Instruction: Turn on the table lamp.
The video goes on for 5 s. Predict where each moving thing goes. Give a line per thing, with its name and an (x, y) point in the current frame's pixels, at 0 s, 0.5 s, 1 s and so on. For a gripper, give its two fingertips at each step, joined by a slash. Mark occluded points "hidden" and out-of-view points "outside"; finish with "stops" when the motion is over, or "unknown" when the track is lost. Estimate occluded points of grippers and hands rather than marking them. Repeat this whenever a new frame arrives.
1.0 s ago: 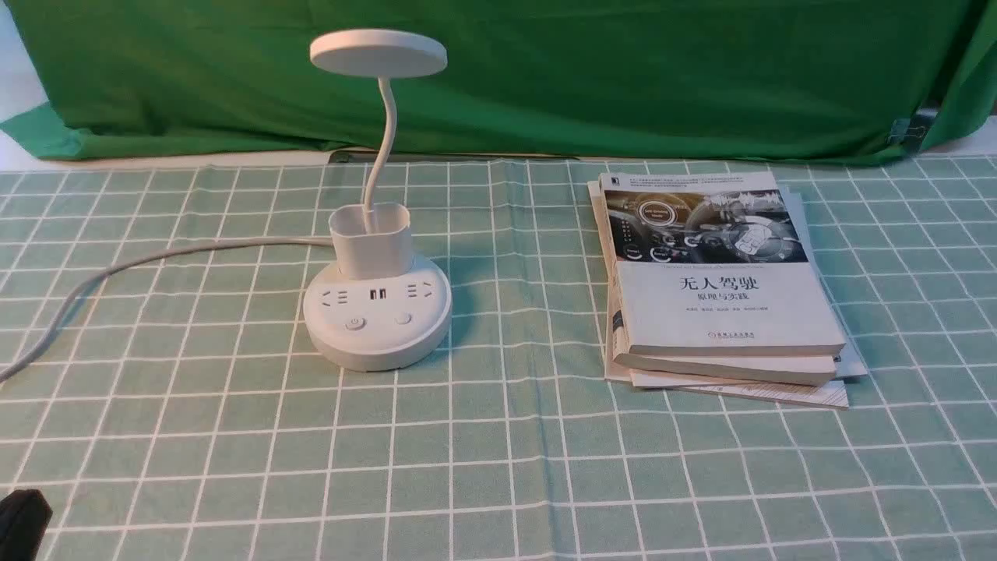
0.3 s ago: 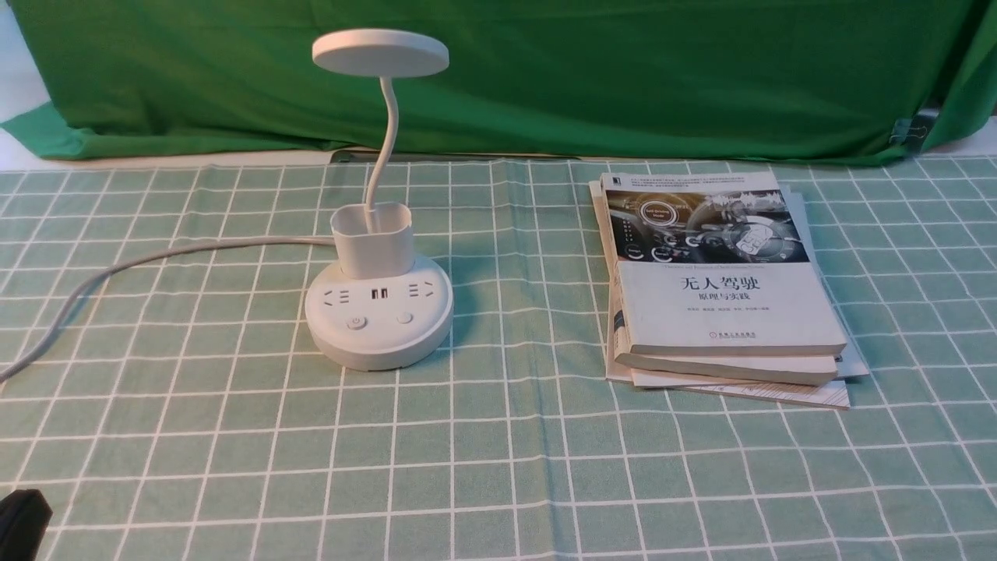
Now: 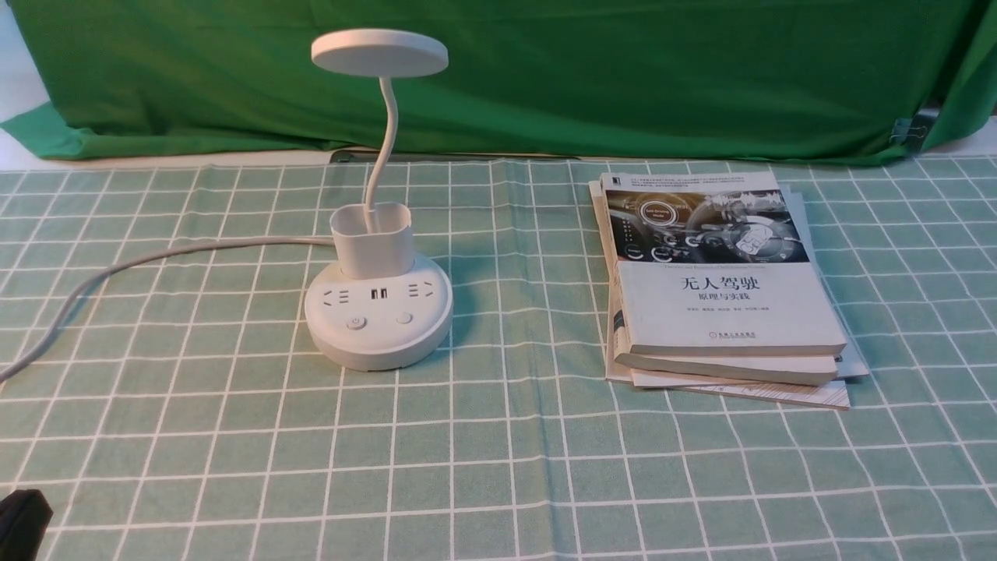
robot's left gripper: (15, 512)/(20, 513) outside outside outside (363, 365)/(363, 365) (422, 340)/(423, 340) (405, 313)/(405, 313) (406, 304)/(407, 304) (410, 312)/(411, 312) (378, 315)/(379, 315) (235, 304)/(236, 305)

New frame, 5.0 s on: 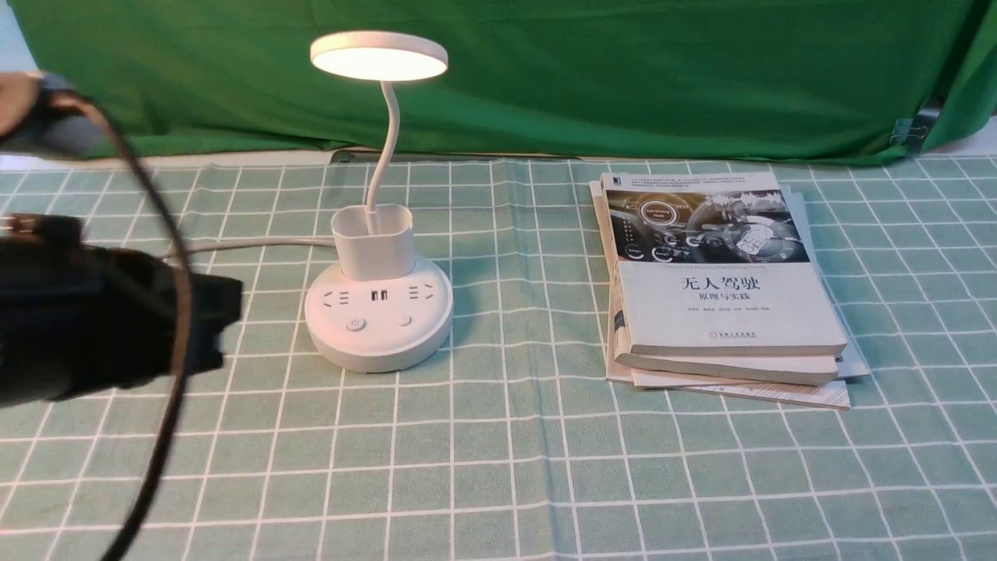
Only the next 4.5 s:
robot's left gripper: (235, 304)/(236, 305) (63, 328)/(64, 328) outside outside outside outside stops

